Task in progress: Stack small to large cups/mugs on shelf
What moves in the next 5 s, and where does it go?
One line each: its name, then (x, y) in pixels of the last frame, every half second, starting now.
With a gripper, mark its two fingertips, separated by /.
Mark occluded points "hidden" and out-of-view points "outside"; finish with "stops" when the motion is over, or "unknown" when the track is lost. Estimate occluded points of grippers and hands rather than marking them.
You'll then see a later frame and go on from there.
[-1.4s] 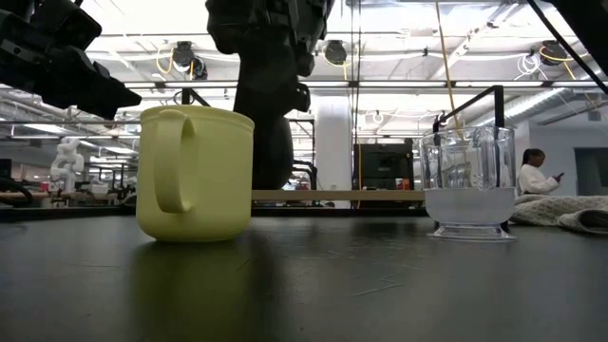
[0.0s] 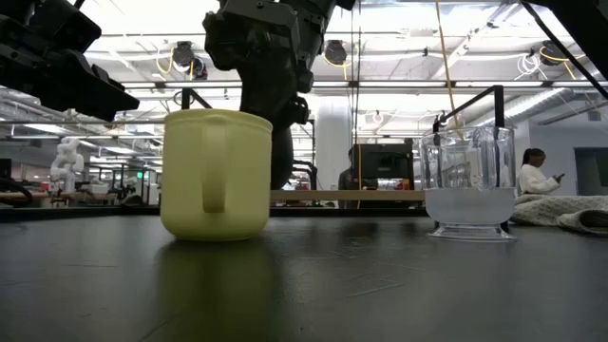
yellow mug: (217, 175) (240, 166) (263, 158) (285, 151) (302, 152) (325, 146) (341, 145) (345, 146) (346, 148) (347, 152) (348, 154)
right gripper: (246, 140)/(253, 142) (262, 134)/(268, 135) (278, 127)/(284, 129) (294, 123)/(299, 125) (308, 126)/(314, 128) (331, 126)/(336, 128) (348, 129)/(352, 131) (354, 130)/(358, 132) (355, 131)/(360, 133) (356, 135)/(361, 137) (357, 137)/(362, 139)

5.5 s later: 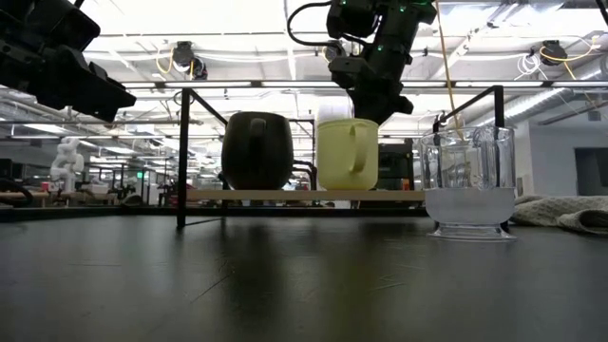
left gripper: (134, 99)/(131, 105) (131, 97)/(128, 103) (130, 97)/(127, 103) (130, 97)/(127, 103) (130, 97)/(127, 103) (131, 97)/(128, 103) (131, 98)/(129, 103) (133, 98)/(130, 104) (141, 90)/(139, 96) (149, 85)/(147, 90) (150, 87)/(148, 93)
right gripper: (357, 137)/(362, 139) (356, 137)/(362, 139) (355, 136)/(367, 139) (353, 136)/(371, 139) (350, 132)/(367, 135) (361, 114)/(388, 115) (383, 86)/(424, 86) (404, 63)/(456, 65) (418, 62)/(464, 66) (435, 59)/(477, 64) (454, 65)/(496, 78)

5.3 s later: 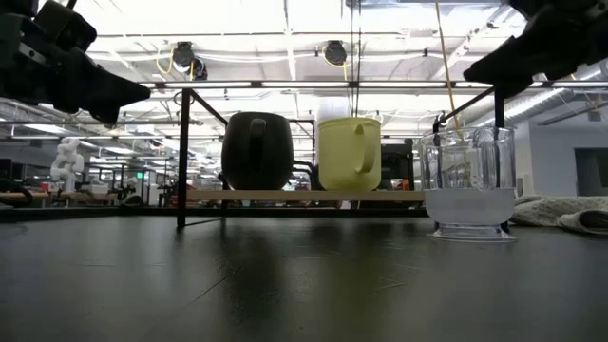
right gripper: (465, 76)/(504, 97) (469, 81)/(504, 102) (466, 72)/(503, 96) (466, 72)/(503, 96) (471, 65)/(500, 96) (480, 51)/(504, 72) (481, 29)/(499, 22) (444, 17)/(470, 12) (418, 42)/(442, 29) (431, 91)/(430, 56) (438, 129)/(428, 85)

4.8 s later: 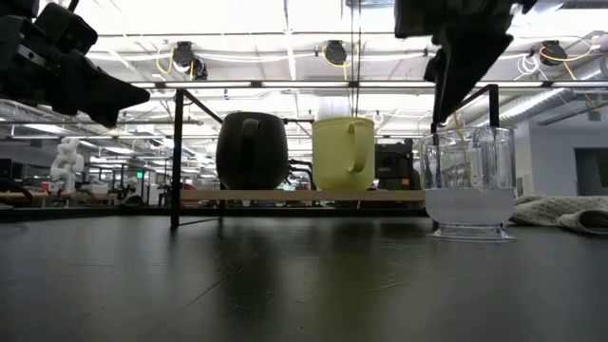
right gripper: (437, 124)/(427, 80) (440, 136)/(429, 92) (453, 140)/(435, 95) (455, 141)/(436, 96) (463, 149)/(443, 105) (462, 152)/(442, 108) (458, 151)/(438, 108) (457, 161)/(434, 115) (456, 160)/(431, 115) (454, 159)/(429, 116) (455, 157)/(441, 134)

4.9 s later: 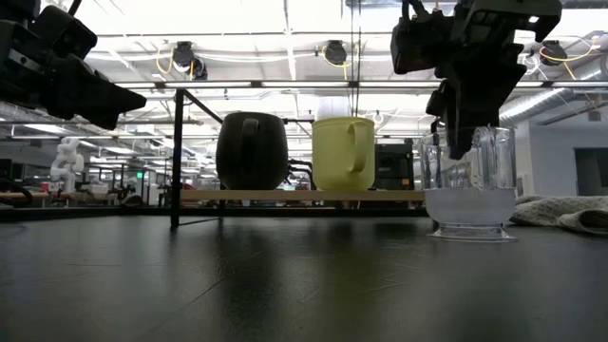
clear glass mug: (468, 181) (478, 178) (481, 162) (483, 146) (480, 146) (464, 111) (454, 101) (448, 108) (440, 117) (432, 125) (426, 130)
right gripper: (455, 158)/(439, 130) (455, 156)/(447, 149) (455, 143)/(448, 139) (452, 130)/(447, 126) (451, 129)/(445, 126) (439, 102)/(434, 98) (433, 92)/(428, 88) (429, 97)/(424, 94) (424, 104)/(419, 101) (418, 110)/(414, 108) (414, 115)/(411, 112)

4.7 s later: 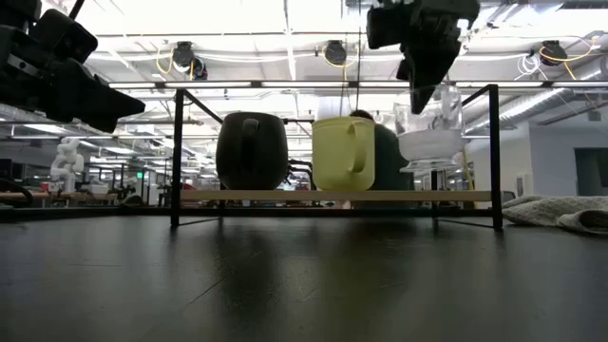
clear glass mug: (429, 128) (424, 132) (419, 135) (417, 141) (414, 151) (412, 157) stops
right gripper: (416, 113)/(412, 110) (413, 116)/(409, 114) (409, 120)/(407, 117) (409, 125)/(406, 122) (408, 137)/(405, 134) (407, 144)/(404, 142) (407, 144)/(404, 142) (407, 145)/(404, 141) (408, 148)/(404, 140) (407, 145)/(403, 131) (409, 112)/(411, 92)

